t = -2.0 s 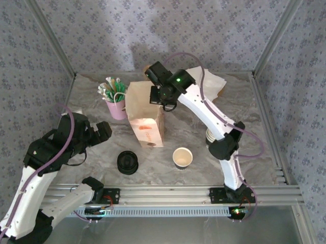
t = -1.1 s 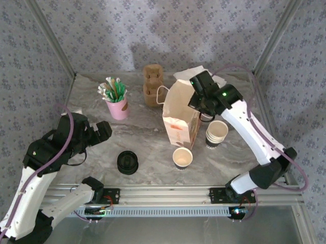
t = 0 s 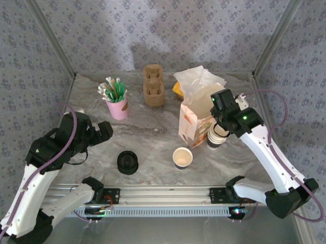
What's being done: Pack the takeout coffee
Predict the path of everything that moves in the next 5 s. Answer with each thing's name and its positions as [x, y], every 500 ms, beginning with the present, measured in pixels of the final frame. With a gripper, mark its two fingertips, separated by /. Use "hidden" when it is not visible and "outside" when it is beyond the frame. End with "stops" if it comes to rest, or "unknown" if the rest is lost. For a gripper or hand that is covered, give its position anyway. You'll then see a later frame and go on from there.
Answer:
paper coffee cup: [182, 158] [182, 158] [182, 158] [182, 158] [180, 158] [174, 157] [167, 157] [163, 156] stops
robot's left gripper: [86, 136]/[107, 128] [90, 139]/[111, 132] [94, 156]/[112, 154] [94, 155]/[113, 149] [97, 153]/[115, 146] [97, 153]/[115, 146] [85, 148]/[104, 140] [81, 150]/[101, 141] [84, 153]/[103, 146] [81, 151]/[101, 145] [74, 156]/[97, 147]
robot's right gripper: [218, 110]/[223, 115] [224, 97]/[235, 107] [173, 127]/[184, 123] [172, 160]/[181, 156] [171, 163]/[176, 161] [172, 161]/[172, 161] [159, 159]/[159, 159] [155, 159]/[156, 159] [154, 162]/[158, 158] [141, 152]/[149, 147] [131, 162]/[140, 157]

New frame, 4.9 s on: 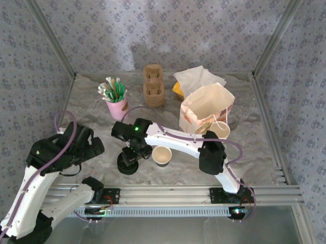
black cup lid: [127, 161] [127, 161] [127, 161] [127, 161] [127, 161] [127, 161] [127, 161] [127, 159] [132, 146] [144, 132] [154, 126]
robot's left gripper: [74, 156]/[97, 146] [75, 156]/[97, 147] [75, 156]/[98, 147] [75, 156]/[98, 147] [75, 156]/[98, 147] [75, 156]/[98, 147] [76, 155]/[98, 145] [76, 152]/[99, 143] [82, 139]/[102, 131] [103, 111]/[120, 117] [128, 118]/[135, 130]
robot's right gripper: [131, 162]/[141, 157] [133, 160]/[141, 156] [135, 159]/[139, 157] [135, 159]/[138, 157] [134, 158]/[138, 156] [133, 159]/[138, 156] [134, 158]/[137, 157] [135, 157]/[137, 156] [136, 150]/[138, 150] [153, 129]/[155, 129] [161, 125]/[162, 125]

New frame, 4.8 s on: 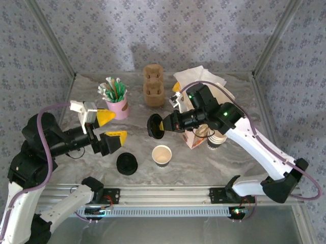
black cup lid: [155, 127] [153, 125] [152, 122] [156, 114] [153, 115] [149, 115] [146, 114] [145, 112] [145, 116] [148, 128] [150, 136]
robot's left gripper: [116, 114]/[127, 130] [142, 129]/[147, 132] [142, 127]/[144, 134] [120, 106]/[132, 130] [139, 105]/[148, 131] [142, 102]/[153, 127] [149, 102]/[159, 126] [147, 101]/[156, 124] [147, 101]/[156, 121] [146, 108]/[153, 126] [156, 135]/[161, 152]
robot's right gripper: [161, 128]/[162, 128] [159, 124]/[160, 123] [154, 122]/[155, 122] [160, 118]/[161, 118] [155, 121]/[156, 123] [152, 123]/[152, 124] [149, 120]/[149, 122] [148, 118]/[148, 119] [148, 117]/[148, 119] [168, 96]/[170, 102] [198, 92]/[203, 95]

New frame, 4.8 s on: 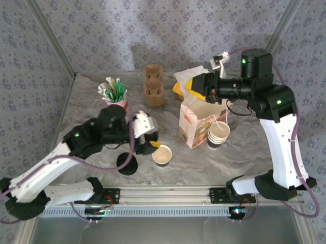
black cup lid: [150, 136] hidden hidden hidden hidden hidden hidden hidden hidden hidden [162, 152]
robot's left gripper: [153, 125]/[159, 143] [156, 142]/[158, 159] [159, 144]/[160, 161] [160, 145]/[159, 162] [159, 143]/[157, 160] [160, 142]/[157, 160] [159, 142]/[157, 160] [161, 141]/[158, 160] [163, 142]/[160, 161] [164, 127]/[164, 150] [92, 105]/[115, 109]
robot's right gripper: [186, 86]/[189, 90] [207, 100]/[213, 103] [210, 101]/[216, 105] [212, 101]/[218, 105] [212, 102]/[218, 105] [214, 103]/[219, 106] [214, 103]/[220, 106] [214, 103]/[220, 106] [215, 103]/[220, 107] [213, 102]/[221, 107] [173, 129]/[188, 124]

